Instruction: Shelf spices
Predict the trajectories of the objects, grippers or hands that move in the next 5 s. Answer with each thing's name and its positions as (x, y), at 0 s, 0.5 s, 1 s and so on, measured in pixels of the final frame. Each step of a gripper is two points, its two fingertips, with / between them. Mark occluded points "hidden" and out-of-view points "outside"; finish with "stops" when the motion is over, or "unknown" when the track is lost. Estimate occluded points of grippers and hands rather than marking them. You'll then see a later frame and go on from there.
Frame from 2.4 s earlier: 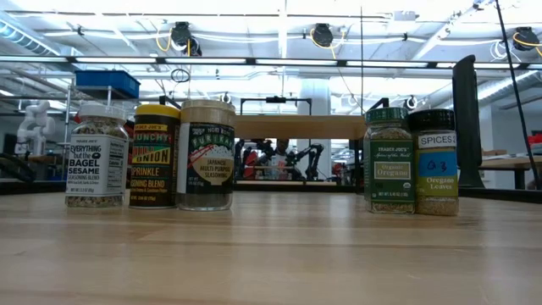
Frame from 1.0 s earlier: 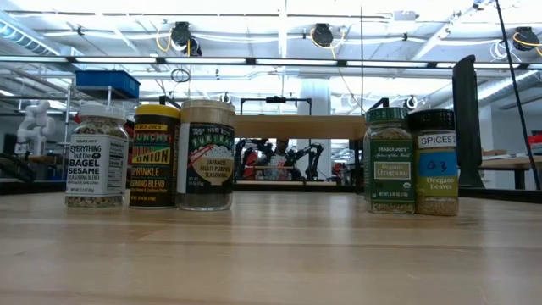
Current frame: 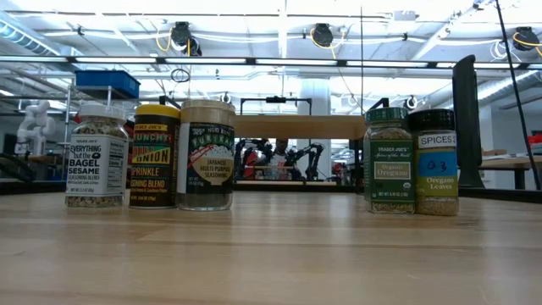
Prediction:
small silver-capped spice jar: hidden hidden hidden hidden (212, 13) (208, 41) (203, 69) (200, 91) (200, 103) stops
robot's left gripper: outside outside outside outside (220, 14)/(226, 5) (214, 62)/(218, 56) (208, 83)/(212, 78) (207, 89)/(211, 85) (209, 101)/(213, 98) stops

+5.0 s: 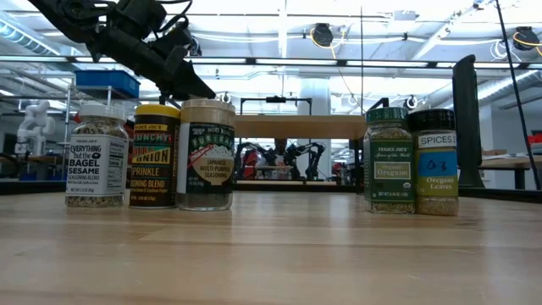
robot's left gripper: (210, 101)/(214, 97) (210, 99)/(215, 96) (210, 90)/(214, 87) (200, 97)/(204, 96) (199, 92)/(203, 93) (204, 42)/(208, 38) outside outside stops
robot's right gripper: outside outside outside outside outside outside outside/(405, 9) (449, 77)/(428, 89) (439, 103)/(421, 114) (435, 127)/(419, 133) (435, 127)/(426, 133)

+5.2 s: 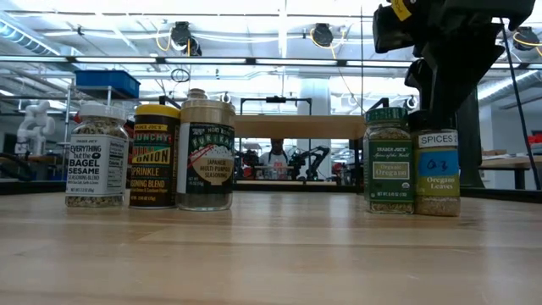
black-capped oregano jar with blue tape: (435, 162) (436, 136) (406, 52) (377, 25) (354, 8) (341, 5) (334, 3) (335, 3) (338, 1) (335, 0) hidden
green-capped organic oregano jar: (389, 161) (386, 161) (369, 161) (366, 161) stops
robot's left gripper: outside outside outside (335, 5)/outside (330, 17)/outside (338, 17)/outside (352, 8)/outside (352, 6)/outside outside outside outside
robot's right gripper: (437, 127)/(428, 133) (436, 99)/(427, 110) (406, 4)/(400, 31) outside/(372, 2) outside outside outside outside outside outside outside

